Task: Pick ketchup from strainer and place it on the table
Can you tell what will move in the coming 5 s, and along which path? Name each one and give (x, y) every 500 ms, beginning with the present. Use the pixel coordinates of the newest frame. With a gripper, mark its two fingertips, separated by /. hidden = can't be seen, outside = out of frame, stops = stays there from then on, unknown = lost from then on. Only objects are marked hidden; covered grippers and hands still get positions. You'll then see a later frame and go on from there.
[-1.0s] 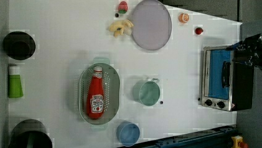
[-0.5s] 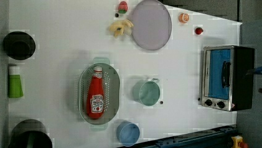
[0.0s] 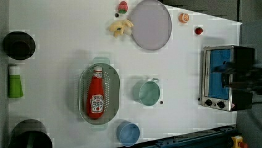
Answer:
red ketchup bottle: (96, 94) (96, 94) (96, 94) (96, 94) (96, 94) (97, 94) (99, 93) (105, 90) (141, 73) (178, 56) (212, 46)
black robot gripper: (213, 70)/(227, 85) (144, 95)/(148, 97) (110, 101)/(113, 107) (98, 105)/(103, 109) (92, 107)/(101, 109) (89, 107)/(101, 109) (89, 104)/(101, 107) (93, 99)/(106, 104) (131, 79)/(144, 86) (168, 59)/(181, 69) (203, 45)/(215, 57)

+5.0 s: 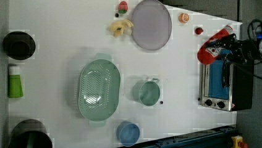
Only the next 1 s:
red ketchup bottle: (214, 46) (198, 58) (182, 70)
black robot gripper: (206, 45)/(217, 58) (191, 57)/(201, 68) (177, 68)/(186, 79)

